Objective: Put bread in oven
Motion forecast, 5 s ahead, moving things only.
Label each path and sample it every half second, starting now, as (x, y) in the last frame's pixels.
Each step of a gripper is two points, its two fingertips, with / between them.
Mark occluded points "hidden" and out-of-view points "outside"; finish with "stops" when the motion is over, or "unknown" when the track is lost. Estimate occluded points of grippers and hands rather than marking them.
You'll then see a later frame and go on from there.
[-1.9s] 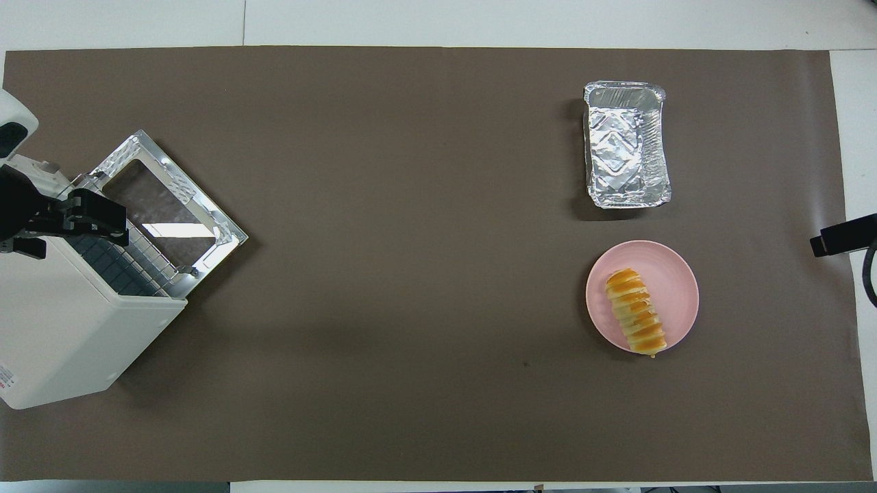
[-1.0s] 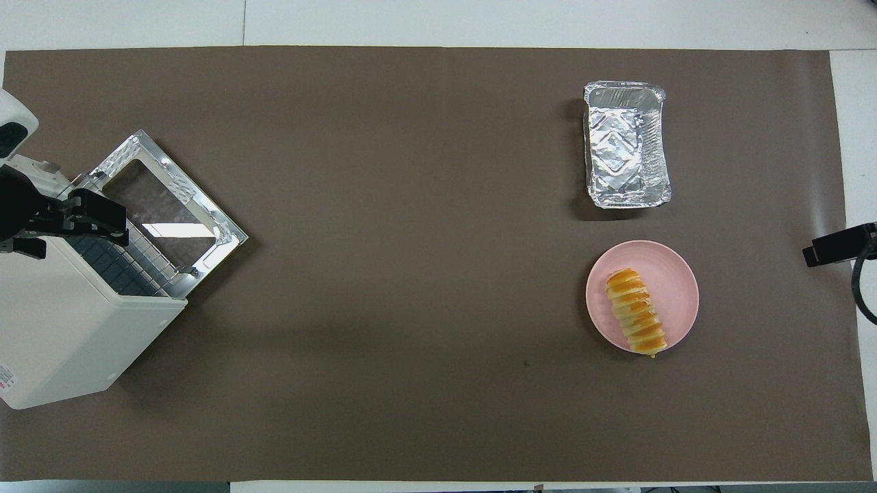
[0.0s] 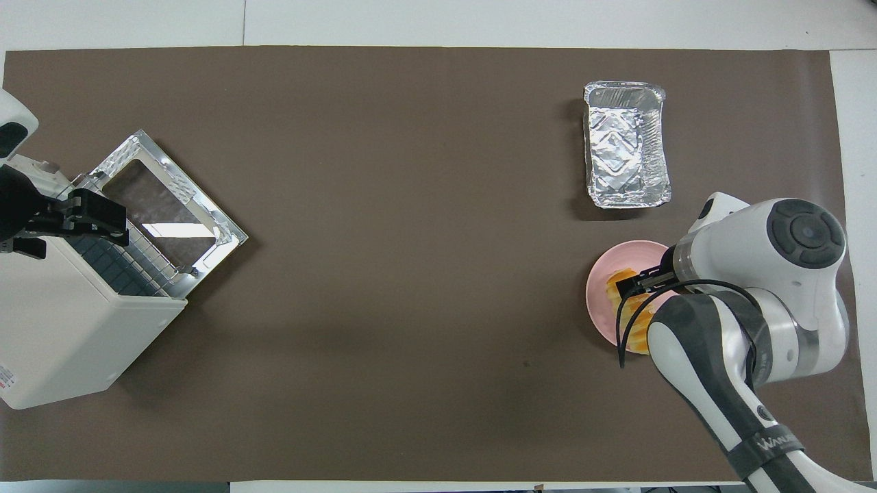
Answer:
golden bread roll: (636, 311) (636, 311) (636, 311) (636, 311) (639, 304) (664, 251) (651, 164) (629, 152) (617, 148) stops
robot's right gripper: (676, 270)/(627, 286) (659, 288)/(614, 306) (648, 292)/(618, 306) (636, 297)/(628, 300) (645, 286)/(640, 288) (668, 214)/(662, 216) (649, 147)/(643, 148) (626, 133)/(620, 134) (623, 134)/(616, 135) (653, 130)/(609, 135) (689, 124)/(640, 134)

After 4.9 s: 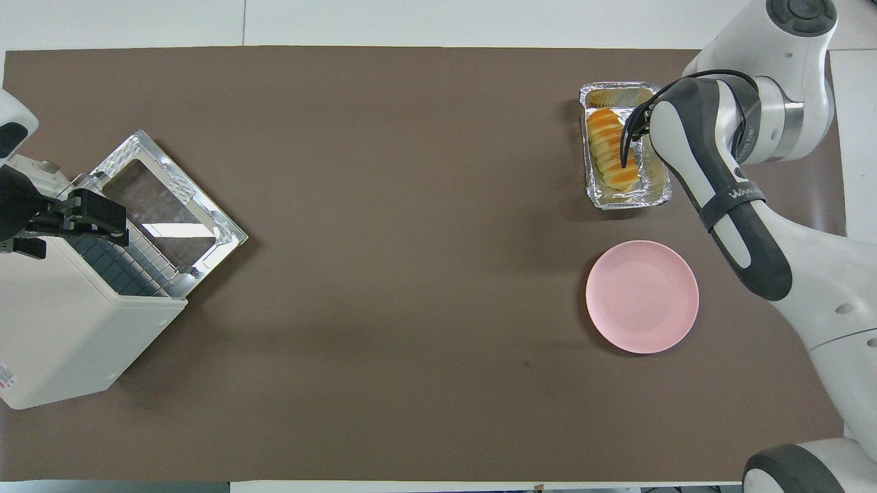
golden bread roll: (612, 149) (612, 149) (615, 151) (619, 157) (588, 163) (507, 178) (420, 212) (385, 235) (390, 239) stops
aluminium foil tray: (623, 145) (623, 145) (625, 147) (628, 153) (596, 158) (511, 173) (421, 208) (387, 234) (393, 239) stops
robot's right gripper: (683, 125)/(634, 134) (683, 130)/(636, 140) (663, 139)/(648, 143) (656, 140)/(655, 140) (639, 143)/(638, 143) (524, 172)/(523, 172) (432, 214)/(431, 214) (428, 230)/(427, 230) (449, 233)/(417, 230) (521, 206)/(470, 197) (666, 161)/(612, 157)

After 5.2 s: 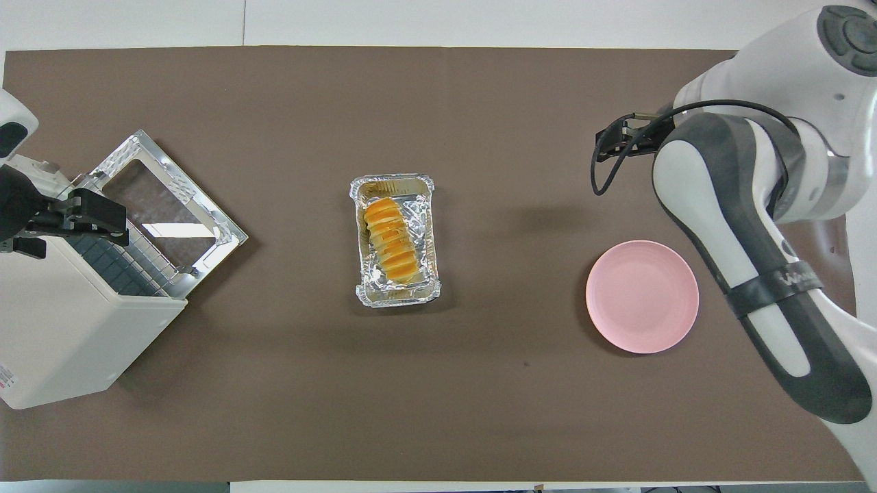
golden bread roll: (392, 241) (392, 241) (392, 241) (392, 241) (392, 241) hidden hidden hidden (249, 193) (129, 201) (103, 235)
aluminium foil tray: (395, 240) (395, 240) (395, 240) (395, 240) (395, 240) (395, 240) (389, 237) (358, 229) (238, 195) (123, 206) (99, 231)
robot's left gripper: (119, 236)/(41, 248) (144, 236)/(65, 244) (294, 199)/(224, 196) (374, 178)/(313, 178) (437, 205)/(383, 207) (455, 233)/(411, 235) (434, 248)/(429, 249) (398, 225)/(397, 225) (257, 166)/(256, 167) (167, 178)/(166, 179) (141, 216)/(140, 217)
robot's right gripper: (712, 163)/(657, 163) (798, 188)/(737, 198) (864, 213)/(793, 225) outside/(821, 227) outside/(818, 235) outside/(827, 245) outside/(833, 251) stops

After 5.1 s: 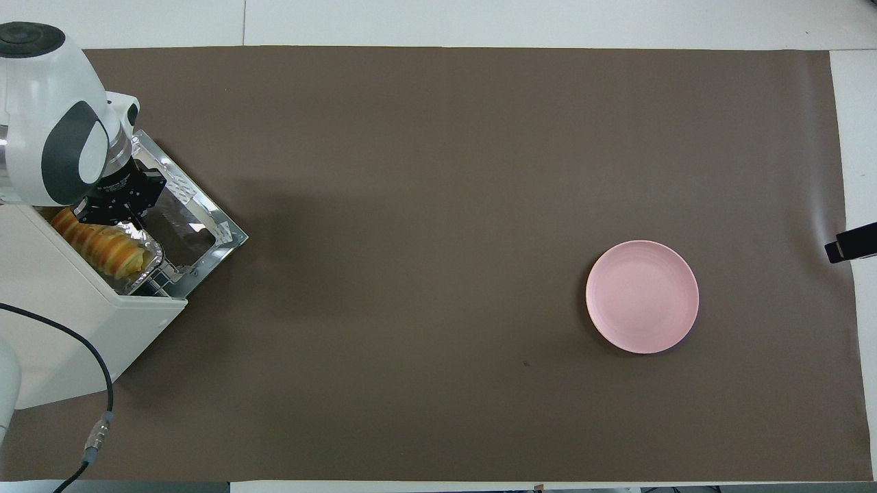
robot's left gripper: (137, 223)/(136, 224) (131, 229)/(119, 236) (141, 181)/(90, 208) (127, 168)/(68, 189) (108, 199)/(39, 205) (104, 207)/(36, 207) (105, 229)/(34, 228) (101, 240)/(29, 238) (117, 238)/(45, 234) (119, 238)/(47, 234) (101, 238)/(26, 236)

